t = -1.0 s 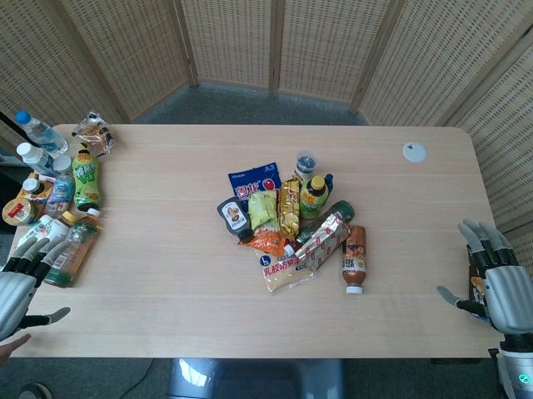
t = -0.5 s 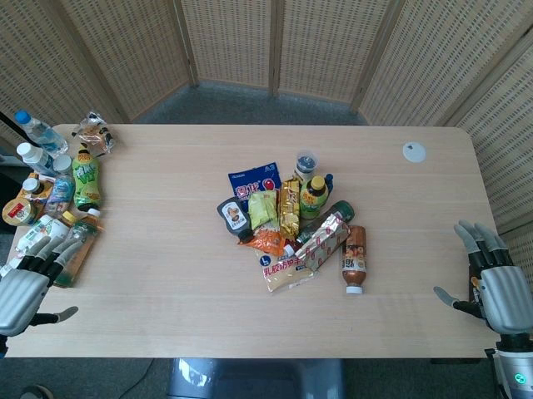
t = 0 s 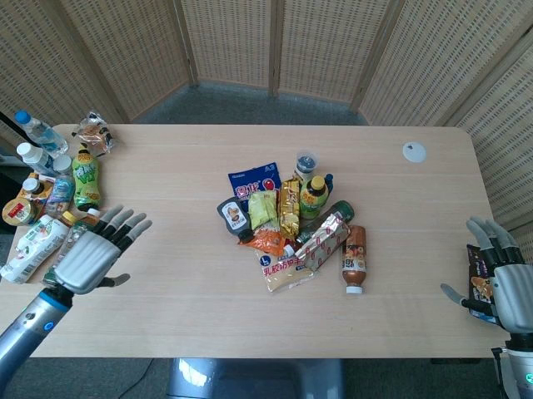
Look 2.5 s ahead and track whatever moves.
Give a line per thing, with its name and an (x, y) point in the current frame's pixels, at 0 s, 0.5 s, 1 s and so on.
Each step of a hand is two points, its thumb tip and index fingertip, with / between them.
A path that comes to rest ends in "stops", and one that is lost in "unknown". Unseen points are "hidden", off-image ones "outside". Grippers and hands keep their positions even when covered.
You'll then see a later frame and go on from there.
light green snack packet: (263, 209) (263, 209) (263, 209) (263, 209) (262, 214) (262, 220)
left robot hand: (130, 276)/(152, 222) (193, 248)/(222, 204) (223, 235)/(248, 200) (236, 235)/(254, 205) (243, 230)/(254, 215) (244, 220)/(256, 206)
right robot hand: (441, 284)/(466, 221) (447, 280)/(477, 217) (459, 273)/(494, 213) (461, 274)/(496, 214) stops

